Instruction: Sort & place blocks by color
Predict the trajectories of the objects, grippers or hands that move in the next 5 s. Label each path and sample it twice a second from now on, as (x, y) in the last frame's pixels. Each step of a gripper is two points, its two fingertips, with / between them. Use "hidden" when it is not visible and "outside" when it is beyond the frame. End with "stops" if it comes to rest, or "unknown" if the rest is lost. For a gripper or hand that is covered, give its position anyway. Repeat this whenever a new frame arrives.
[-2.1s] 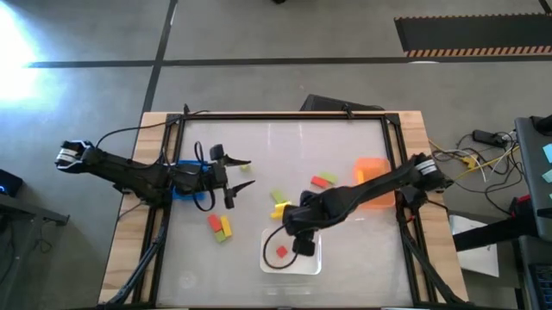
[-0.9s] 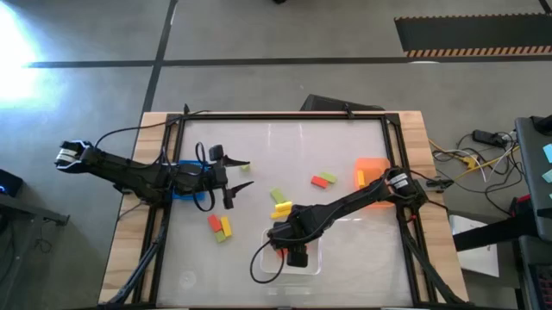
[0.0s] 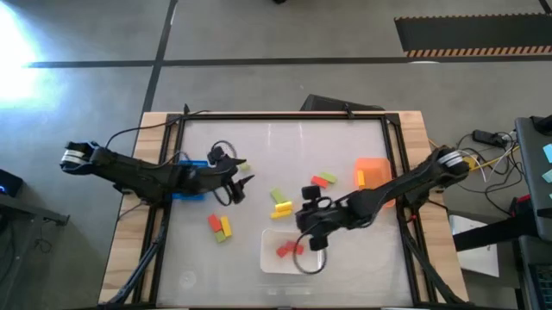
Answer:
green cube: (245, 165) hidden hidden hidden hidden hidden hidden (191, 191) (191, 191) hidden (191, 191)
robot's left gripper: (246, 161)/(253, 174) (241, 161)/(250, 170) (241, 163)/(248, 170) (243, 163)/(247, 167) (229, 165)/(234, 169) (186, 174)/(193, 177) (184, 177)/(193, 181) (190, 181)/(200, 185) (223, 193)/(231, 199) (228, 230)/(238, 235) (215, 220)/(226, 221)
robot's right gripper: (297, 219)/(296, 214) (306, 204)/(306, 200) (312, 200)/(312, 196) (316, 199)/(316, 195) (321, 195)/(321, 193) (323, 194)/(323, 192) (323, 195)/(323, 193) (327, 193)/(327, 191) stops

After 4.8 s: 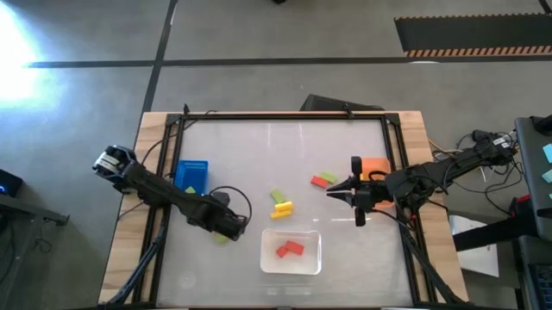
red rectangular block: hidden hidden hidden hidden hidden (259, 202) (279, 213) (280, 212) stops
robot's left gripper: (221, 221)/(232, 223) (211, 220)/(222, 221) (208, 222)/(220, 223) (210, 222)/(216, 223) (218, 217)/(223, 220) (267, 198)/(268, 207) (279, 208)/(279, 217) (279, 208)/(280, 217) (280, 202)/(281, 212) stops
robot's right gripper: (327, 194)/(327, 192) (329, 193)/(329, 190) (329, 193)/(329, 191) (329, 193)/(329, 190) (328, 193)/(328, 191) (317, 208)/(316, 206) (303, 215)/(302, 207) (285, 218)/(285, 197) (283, 215)/(282, 198) (283, 212)/(282, 204) (283, 213)/(282, 205)

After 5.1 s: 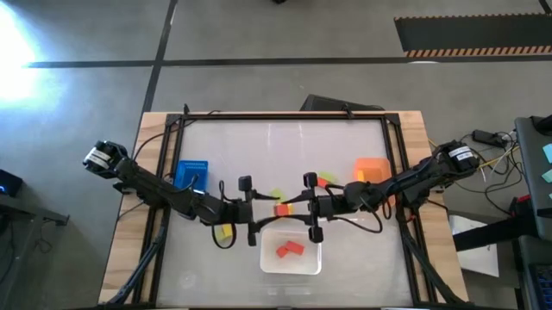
red rectangular block: (281, 209) (286, 208) hidden hidden hidden hidden hidden hidden (296, 246) stops
robot's left gripper: (280, 199)/(282, 214) (267, 191)/(269, 210) (248, 171)/(254, 187) (245, 169)/(251, 186) (245, 169)/(251, 186) (245, 169)/(251, 186) (245, 169)/(251, 186) (249, 179)/(254, 196) (260, 188)/(266, 204) (267, 185)/(270, 201) (273, 181)/(271, 195)
robot's right gripper: (283, 214)/(282, 206) (286, 211)/(286, 203) (297, 224)/(297, 217) (296, 233)/(297, 227) (294, 246)/(295, 239) (291, 249)/(292, 241) (297, 239)/(297, 227) (288, 219)/(286, 207) (294, 206)/(292, 193) (307, 199)/(304, 186) (318, 197)/(315, 184)

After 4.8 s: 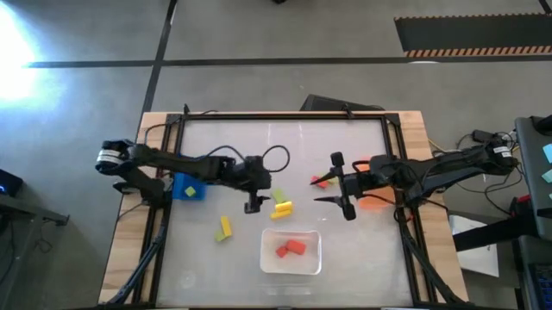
green rectangular block: (279, 196) (279, 196) (279, 196) (277, 192) hidden hidden hidden hidden hidden hidden (188, 178)
robot's left gripper: (270, 182)/(270, 197) (278, 186)/(274, 200) (282, 190)/(278, 203) (279, 191)/(278, 196) (266, 170)/(268, 176) (218, 159)/(224, 162) (196, 168)/(202, 170) (182, 175)/(190, 176) (188, 173)/(198, 176) (232, 194)/(237, 203) (260, 192)/(260, 205)

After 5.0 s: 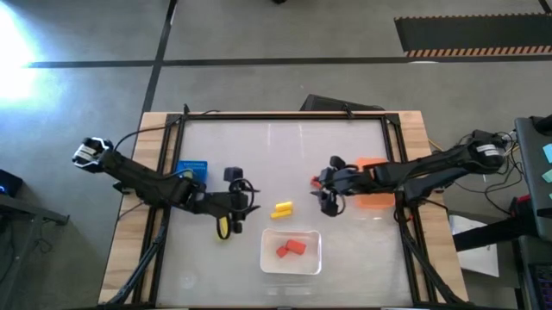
yellow rectangular block: (284, 207) (284, 207) (284, 207) (284, 203) (283, 196) (283, 194) (283, 189) hidden hidden hidden hidden
robot's left gripper: (260, 192)/(260, 205) (254, 180)/(255, 192) (245, 173)/(247, 186) stops
robot's right gripper: (311, 192)/(313, 181) (292, 198)/(293, 187) (283, 206)/(283, 196) (282, 196)/(283, 186) (283, 201)/(284, 191) (281, 196)/(281, 191) (291, 178)/(294, 173) (343, 163)/(348, 161) (367, 170)/(373, 170) (367, 172)/(375, 171) (361, 168)/(368, 167)

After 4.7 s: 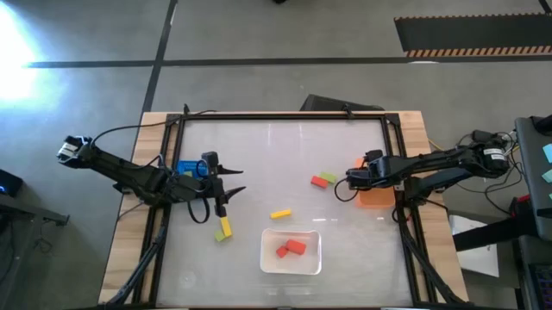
robot's left gripper: (243, 173)/(245, 185) (243, 173)/(245, 185) (240, 172)/(243, 184) (239, 171)/(242, 183) (240, 171)/(242, 183) (241, 170)/(244, 182) (242, 177)/(246, 188) (235, 214)/(240, 223) (219, 235)/(226, 244) (215, 229)/(221, 238) (215, 230)/(221, 238)
robot's right gripper: (366, 173)/(376, 171) (353, 161)/(360, 160) (329, 158)/(332, 156) (323, 173)/(323, 172) (322, 176)/(322, 175) (322, 174)/(323, 173) (325, 164)/(326, 163) (318, 154)/(319, 153) (313, 153)/(313, 152) (310, 157)/(311, 155) (310, 157)/(310, 156)

